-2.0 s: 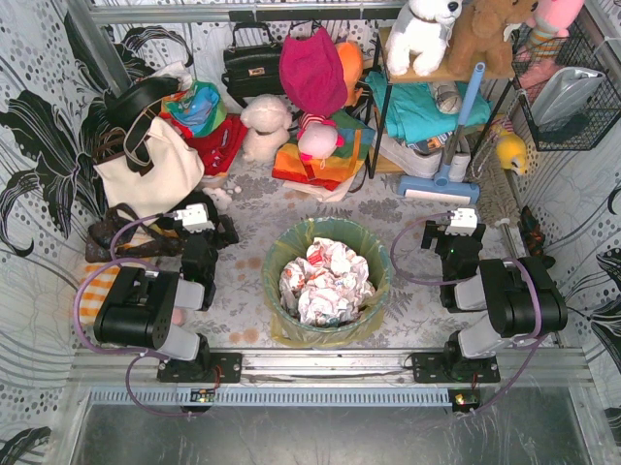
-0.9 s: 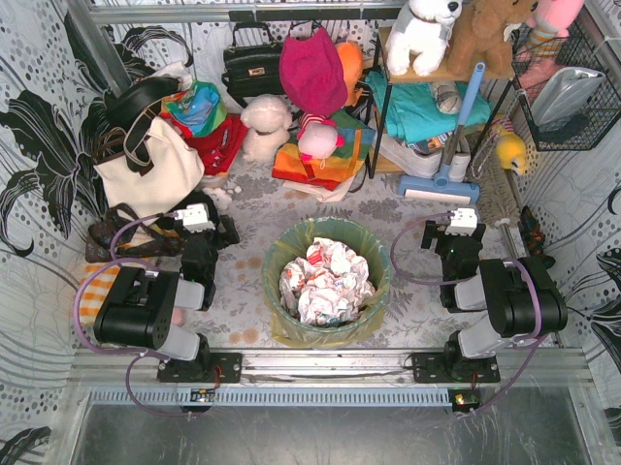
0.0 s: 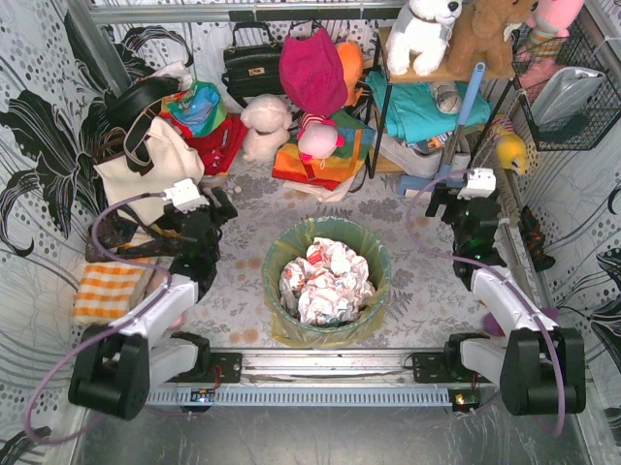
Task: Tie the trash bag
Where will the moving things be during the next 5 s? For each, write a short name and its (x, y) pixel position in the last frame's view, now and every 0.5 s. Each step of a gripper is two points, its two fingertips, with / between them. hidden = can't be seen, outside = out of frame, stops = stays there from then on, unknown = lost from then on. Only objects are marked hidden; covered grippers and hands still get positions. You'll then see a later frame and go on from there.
yellow plastic trash bag: (327, 282) (327, 282) (327, 282) (327, 282) (327, 282) (326, 278) (325, 270) (322, 259) (319, 250) stops
teal plastic bin: (327, 282) (327, 282) (327, 282) (327, 282) (327, 282) (326, 278) (325, 271) (322, 260) (319, 252) stops
robot's left gripper: (192, 202)/(224, 191) (192, 200)/(224, 184) (216, 212)/(248, 205) (245, 253)/(270, 254) (258, 273)/(275, 274) (266, 277)/(273, 278) (267, 269)/(271, 269) (263, 238)/(266, 238) (258, 222)/(263, 222) (226, 226)/(250, 224) (224, 271)/(247, 265)
robot's right gripper: (434, 191)/(469, 194) (417, 190)/(449, 195) (401, 211)/(426, 214) (376, 235)/(396, 233) (371, 252)/(384, 250) (376, 259)/(380, 258) (377, 257)/(379, 257) (371, 241)/(373, 242) (368, 229)/(380, 231) (393, 211)/(417, 217) (407, 251)/(431, 258)

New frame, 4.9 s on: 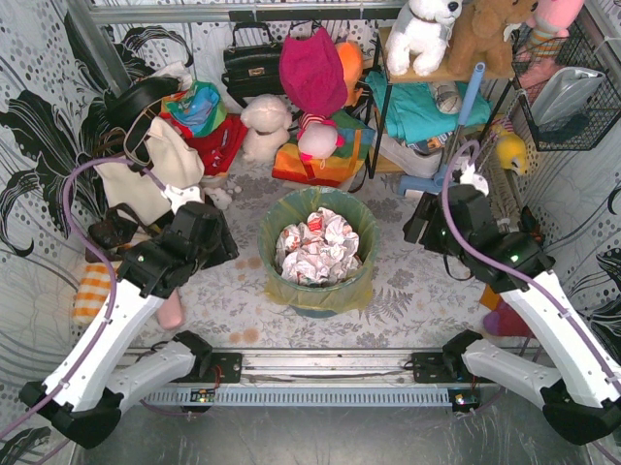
robot's left gripper: (213, 253)/(237, 246) (240, 280)/(262, 275) (253, 299)/(273, 291) (265, 302)/(282, 295) (271, 298)/(279, 294) (274, 292)/(274, 292) (271, 291)/(271, 291) (267, 287)/(267, 287) (251, 276)/(251, 276) (245, 282)/(250, 278) (256, 292)/(271, 281)
robot's right gripper: (406, 227)/(431, 234) (407, 260)/(429, 268) (403, 256)/(425, 265) (401, 257)/(423, 265) (400, 257)/(421, 266) (391, 269)/(411, 277) (366, 289)/(376, 295) (362, 289)/(365, 291) (376, 282)/(376, 282) stops

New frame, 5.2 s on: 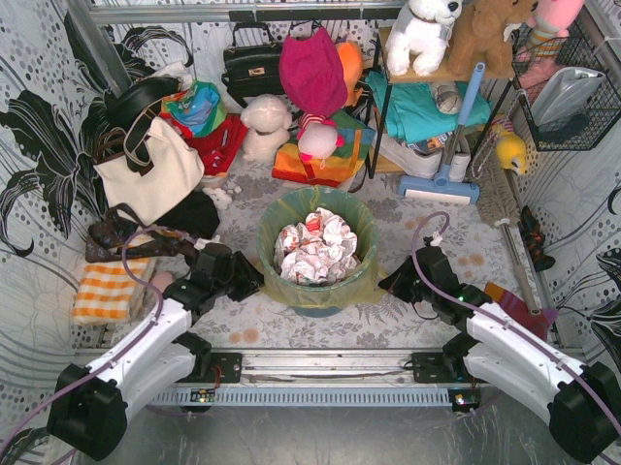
yellow plastic trash bag: (318, 250) (319, 250) (321, 245) (319, 245) (318, 244) (318, 243) (319, 245) (316, 233) (310, 218) (306, 229) (309, 218)
teal plastic bin: (317, 252) (317, 252) (317, 252) (317, 254) (318, 257) (319, 259) (319, 259) (316, 253) (307, 244) (303, 251) (302, 252)
robot's left gripper: (261, 288)/(271, 281) (263, 285)/(263, 285) (258, 259)/(258, 259) (256, 239)/(256, 239) (257, 225)/(257, 225) (280, 217)/(280, 217) (294, 244)/(294, 244) (302, 192)/(302, 192) (302, 210)/(302, 210) (295, 193)/(295, 193) (276, 150)/(276, 150)
robot's right gripper: (380, 284)/(380, 284) (382, 279)/(382, 279) (383, 258)/(383, 258) (382, 237)/(382, 237) (383, 227)/(383, 227) (355, 214)/(355, 214) (348, 235)/(348, 235) (340, 194)/(340, 194) (343, 204)/(343, 204) (340, 176)/(340, 176) (347, 118)/(347, 118)

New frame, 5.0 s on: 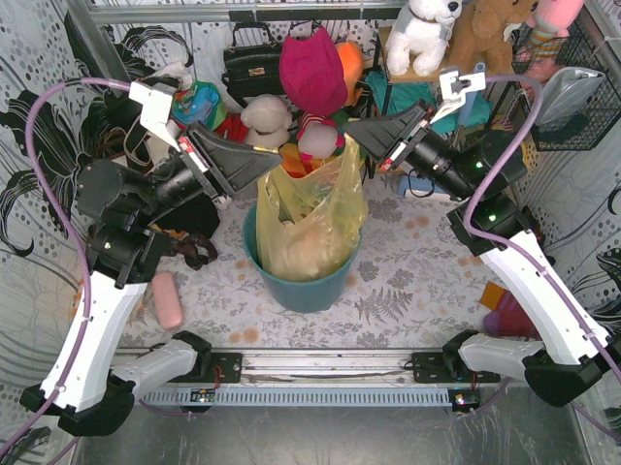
robot's left gripper: (277, 154)/(277, 154) (259, 147)/(268, 154) (267, 178)/(278, 189) (284, 161)/(285, 161) (261, 148)/(265, 153) (265, 140)/(269, 144) (232, 119)/(232, 119) (266, 116)/(266, 116) (266, 144)/(276, 156) (263, 122)/(270, 140) (272, 118)/(282, 131)
robot's right gripper: (345, 122)/(345, 122) (351, 139)/(357, 134) (329, 177)/(335, 168) (312, 139)/(312, 139) (337, 144)/(339, 139) (333, 126)/(335, 124) (348, 109)/(348, 109) (338, 105)/(338, 105) (329, 136)/(334, 130) (335, 110)/(339, 102) (323, 111)/(328, 105)

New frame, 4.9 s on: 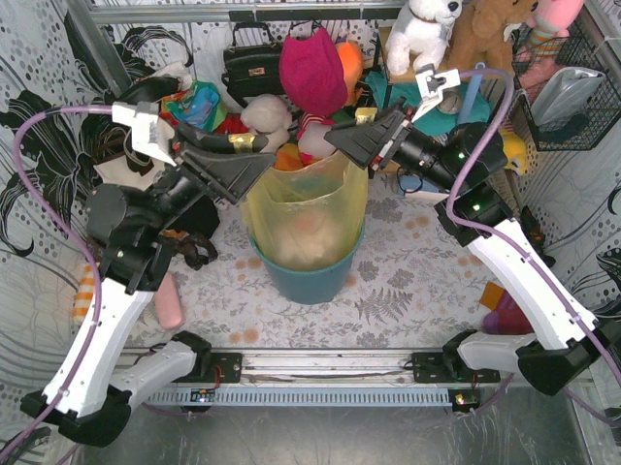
robot's left gripper: (264, 137)/(273, 153) (260, 113)/(271, 130) (285, 104)/(296, 116) (261, 132)/(275, 149) (246, 158)/(267, 173) (259, 172)/(268, 197) (305, 183)/(309, 206) (364, 211)/(380, 237) (369, 206)/(390, 237) stops
robot's right gripper: (327, 132)/(332, 126) (333, 105)/(337, 97) (330, 99)/(337, 93) (332, 125)/(344, 116) (361, 139)/(381, 128) (371, 131)/(391, 120) (376, 116)/(395, 110) (379, 115)/(394, 108) (365, 121)/(384, 100) (366, 116)/(373, 108) (372, 108)/(372, 108)

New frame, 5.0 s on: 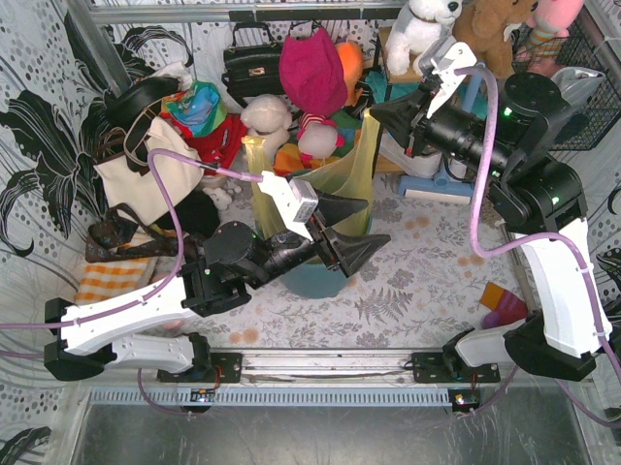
yellow plastic trash bag: (313, 203) (311, 204) (310, 204) (312, 203) (312, 203) (313, 203) (310, 207) (308, 212) stops
robot's left gripper: (367, 203)/(390, 235) (358, 172)/(388, 201) (343, 129)/(367, 155) (358, 115)/(371, 145) (367, 119)/(374, 139) (370, 122)/(373, 128) (367, 128)/(367, 128) (362, 158)/(362, 158) (364, 189)/(364, 189) (367, 200)/(367, 200) (366, 203)/(366, 203)
robot's right gripper: (372, 108)/(372, 108) (368, 114)/(368, 114) (367, 117)/(367, 117) (367, 119)/(367, 119) (368, 121)/(368, 121) (367, 122)/(367, 122) (367, 124)/(373, 116) (354, 114)/(365, 99) (317, 121)/(326, 101) (266, 133)/(267, 105) (249, 149)/(248, 125)

